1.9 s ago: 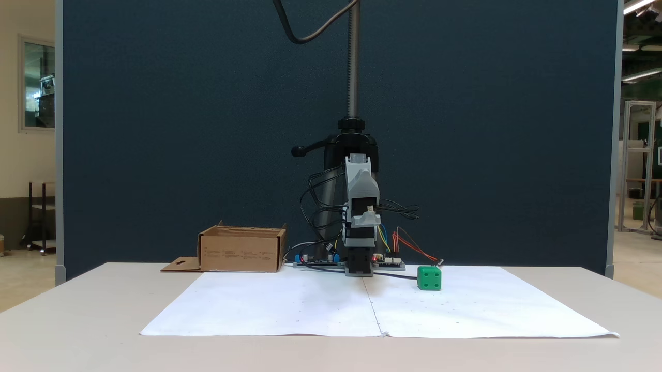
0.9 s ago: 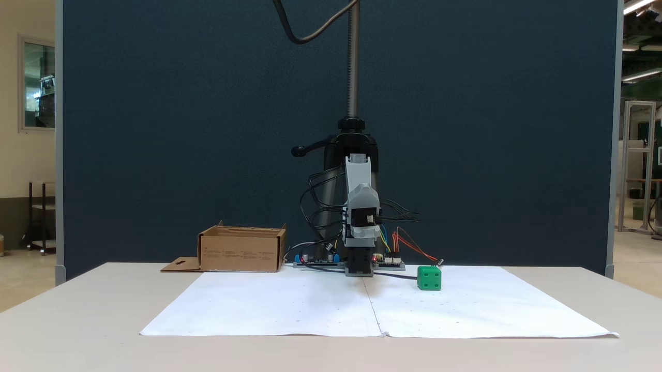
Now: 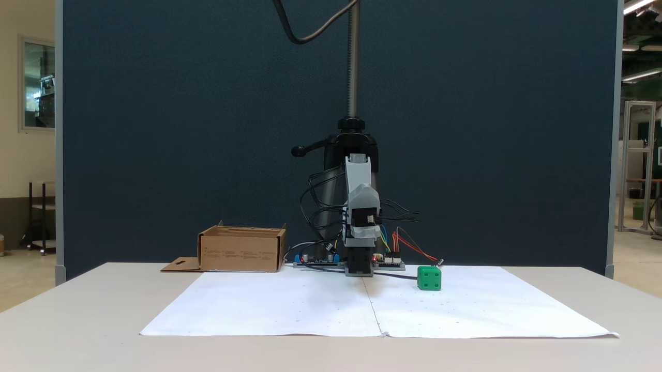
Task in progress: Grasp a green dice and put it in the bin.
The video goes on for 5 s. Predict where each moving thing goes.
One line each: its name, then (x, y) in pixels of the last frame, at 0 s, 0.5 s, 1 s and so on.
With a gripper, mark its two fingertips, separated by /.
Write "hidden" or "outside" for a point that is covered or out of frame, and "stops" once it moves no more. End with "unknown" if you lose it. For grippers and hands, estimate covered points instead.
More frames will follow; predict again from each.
grey robot gripper: (363, 190)/(363, 196) (362, 198)/(362, 205) (366, 247)/(365, 248) (382, 238)/(381, 238) (392, 232)/(390, 231) (403, 227)/(401, 226) (417, 237)/(415, 235) (416, 244)/(420, 240) (417, 252)/(417, 247) (422, 261)/(420, 256) (426, 269)/(423, 265)

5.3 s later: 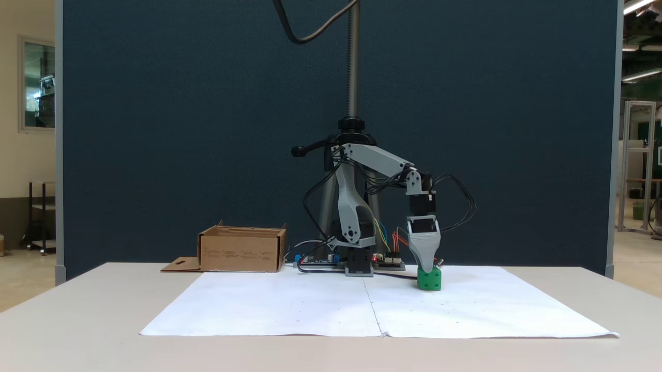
green dice: (429, 278) (429, 278) (429, 278) (429, 278) (429, 277) (434, 271) (407, 239) (337, 212) (255, 191) (253, 203) hidden
grey robot gripper: (427, 273)/(424, 269) (430, 277)/(425, 273) (430, 282)/(425, 277) (429, 287)/(424, 280) (428, 290)/(424, 283) (431, 285)/(432, 278) (401, 251)/(413, 247) (326, 220)/(345, 222) (239, 195)/(263, 203) (241, 208)/(264, 212) (228, 221)/(261, 226)

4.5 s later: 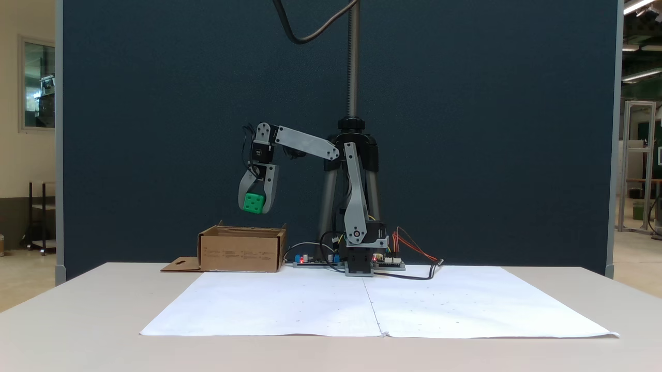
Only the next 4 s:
grey robot gripper: (241, 209)/(265, 213) (227, 222)/(261, 227) (231, 208)/(265, 222) (247, 176)/(273, 205) (295, 210)/(310, 229) (352, 260)/(353, 264) (363, 274)/(362, 274) (363, 248)/(363, 251) (364, 198)/(364, 205)

